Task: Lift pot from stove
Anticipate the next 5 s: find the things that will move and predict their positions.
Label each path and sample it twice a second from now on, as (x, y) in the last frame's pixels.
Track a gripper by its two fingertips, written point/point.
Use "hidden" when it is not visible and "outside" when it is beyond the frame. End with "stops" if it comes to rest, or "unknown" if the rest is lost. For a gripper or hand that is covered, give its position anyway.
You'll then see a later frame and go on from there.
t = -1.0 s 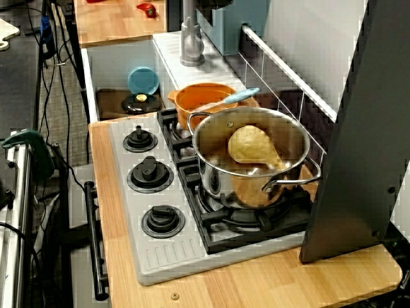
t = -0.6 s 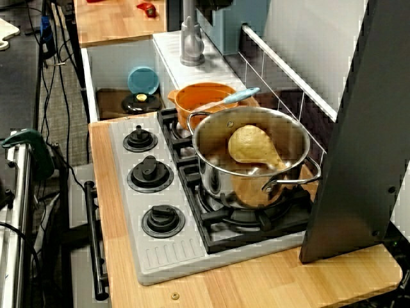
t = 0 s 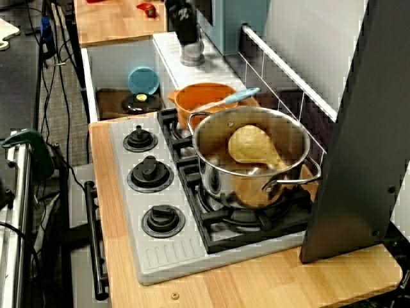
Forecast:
orange pot: (206, 107) (206, 107) (206, 107) (206, 107) (206, 107) (206, 107) (208, 105) (211, 101) (211, 99) (212, 91) (215, 77)
knife with light blue handle: (228, 100) (228, 100) (228, 100) (228, 100) (228, 100) (228, 100) (229, 99) (231, 95) (231, 93) (234, 82) (238, 65)
black robot gripper: (190, 44)/(182, 36) (190, 73)/(180, 62) (200, 87)/(189, 75) (209, 90)/(196, 79) (212, 94)/(198, 82) (213, 101)/(200, 89) (210, 104)/(201, 93) (207, 100)/(202, 92) (205, 99)/(201, 92) (206, 90)/(202, 83) (208, 75)/(204, 69)

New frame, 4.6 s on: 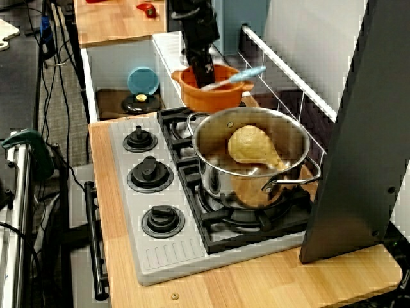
orange pot: (212, 88) (215, 74) (219, 62) (222, 53) (224, 45) (229, 26) (230, 18) (230, 14) stops
knife with light blue handle: (234, 79) (238, 62) (242, 46) (246, 34) (249, 24) (252, 4) hidden hidden hidden hidden hidden
black robot gripper: (206, 87)/(202, 80) (209, 72)/(205, 66) (212, 59)/(208, 53) (215, 48)/(211, 43) (217, 39)/(213, 33) (220, 19)/(215, 14) (221, 10)/(216, 5) (221, 6)/(216, 1) stops

